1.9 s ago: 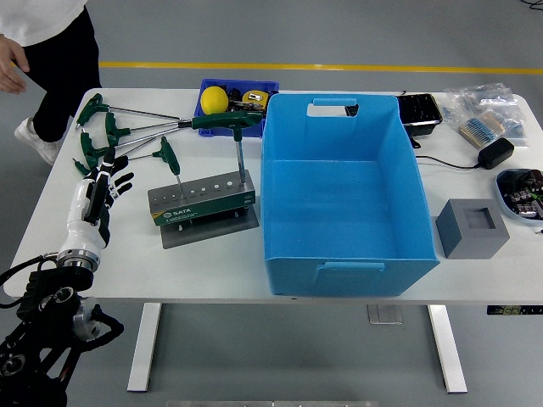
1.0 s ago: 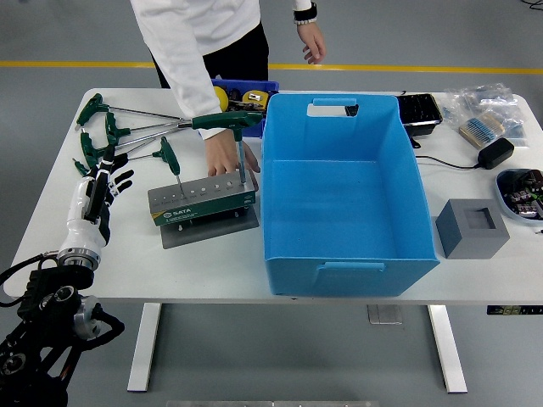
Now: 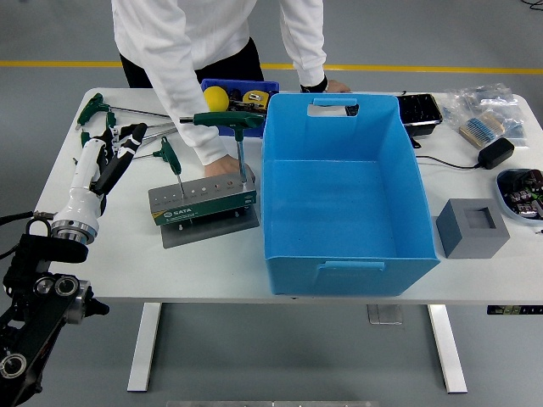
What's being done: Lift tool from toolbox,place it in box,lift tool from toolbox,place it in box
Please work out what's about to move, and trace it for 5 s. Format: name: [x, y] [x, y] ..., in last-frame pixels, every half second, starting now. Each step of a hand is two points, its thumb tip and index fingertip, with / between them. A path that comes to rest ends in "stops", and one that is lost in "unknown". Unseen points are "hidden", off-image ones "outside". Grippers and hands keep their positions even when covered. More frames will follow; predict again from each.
left robot hand: [143, 125]/[136, 126] [225, 132]/[210, 88] [274, 140]/[254, 73] [273, 146]/[252, 87] [263, 142]/[240, 93] [255, 139]/[229, 100] [258, 136]/[228, 105] [261, 133]/[227, 106] [261, 133]/[226, 108] [261, 134]/[228, 110] [266, 136]/[232, 112]

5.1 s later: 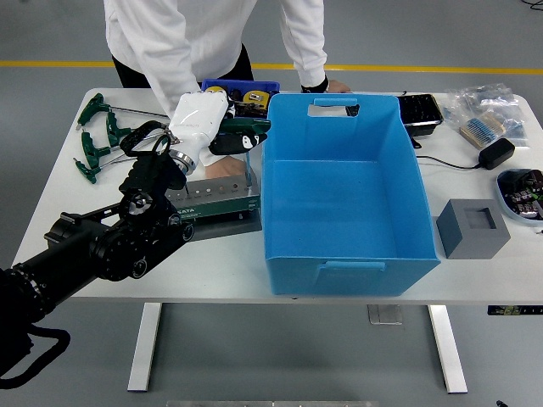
large green T-handle hex key: [242, 141] [250, 141] [260, 132] [262, 112] [245, 54] [302, 41] [356, 139] [369, 188] [305, 242] stops
small green T-handle hex key: [179, 167] [184, 168] [191, 170] [193, 171] [193, 171] [187, 165] hidden [182, 165] hidden [181, 165] [180, 165]
grey and green SATA tool rack: [208, 209] [212, 209] [219, 209] [221, 209] [221, 209] [213, 206] stops
left robot hand: [266, 137]/[233, 112] [275, 137]/[243, 111] [285, 129]/[254, 98] [288, 105]/[255, 72] [271, 42]/[233, 10] [333, 23]/[295, 0] [385, 137]/[355, 98] [394, 190]/[373, 158] [423, 122]/[418, 82] [349, 151]/[341, 109] [259, 130]/[241, 90]
human hand on the left: [255, 181]/[239, 189] [256, 181]/[241, 190] [258, 181]/[243, 190] [259, 181]/[244, 190] [263, 178]/[248, 190] [260, 177]/[246, 188] [255, 176]/[242, 187] [220, 158]/[207, 170] outside [218, 177]/[202, 187] [218, 177]/[202, 187]

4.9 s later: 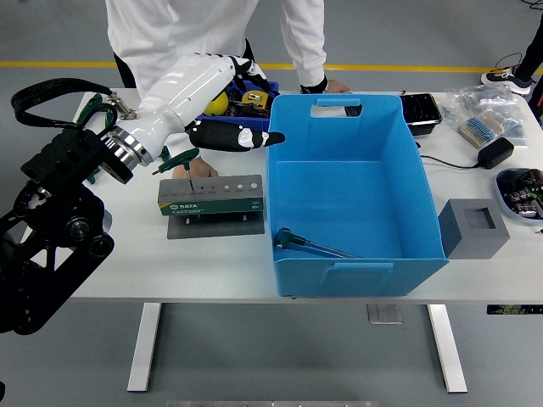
small green T-handle hex key: [180, 165] [180, 165] [180, 165] [180, 163] [181, 163] [181, 163] [181, 163] [182, 163] [185, 156] [192, 142] [210, 114]
left robot hand: [284, 137]/[269, 89] [158, 101]/[128, 94] [127, 147]/[134, 159] [124, 176]/[154, 194] [145, 173]/[180, 191] [150, 158]/[182, 178] [155, 148]/[186, 169] [160, 140]/[190, 164] [165, 129]/[202, 149] [164, 109]/[209, 125] [172, 65]/[227, 77]

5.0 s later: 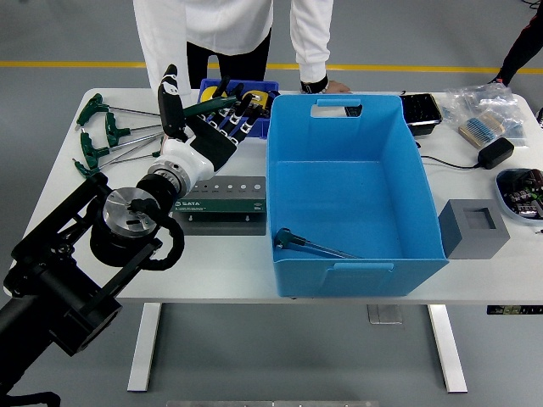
large green T-handle hex key: [305, 243] [305, 243] [305, 243] [287, 240] [273, 236] stops
small green T-handle hex key: [210, 114] [260, 109] [313, 171] [292, 188] [300, 159] [337, 206] [344, 215] stops
grey and green SATA tool rack: [217, 204] [214, 206] [213, 206] [208, 205] [199, 202] stops
large light blue plastic bin: [350, 198] [350, 198] [350, 198] [335, 198] [320, 200] stops
left robot hand: [172, 65]/[227, 77] [228, 55]/[286, 70] [302, 122]/[343, 150] [302, 148]/[312, 181] [305, 122]/[301, 154] [341, 76]/[333, 106] [276, 31]/[297, 41] [218, 137]/[245, 142] [226, 149]/[245, 145] [232, 161]/[250, 160] [249, 179]/[248, 172]
human hand on the left: outside [144, 94]/[132, 110] outside [3, 10]/[0, 19] outside outside outside outside outside outside outside
human hand on the right: [327, 95]/[350, 93] [327, 95]/[350, 93] [283, 52]/[289, 59] [193, 19]/[199, 27] [111, 25]/[119, 28] outside outside outside outside outside outside

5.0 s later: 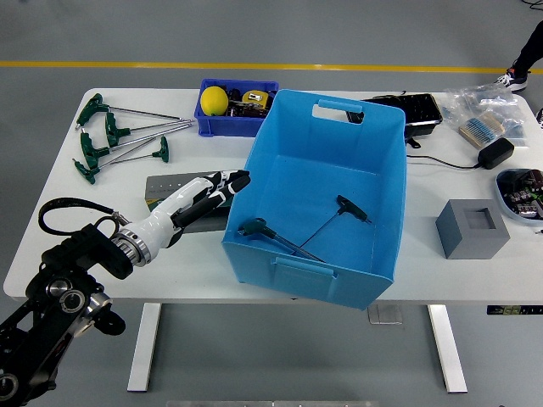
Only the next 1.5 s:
left robot hand: [249, 179]/[248, 172] [206, 117]/[226, 111] [160, 94]/[193, 93] [104, 83]/[145, 86]

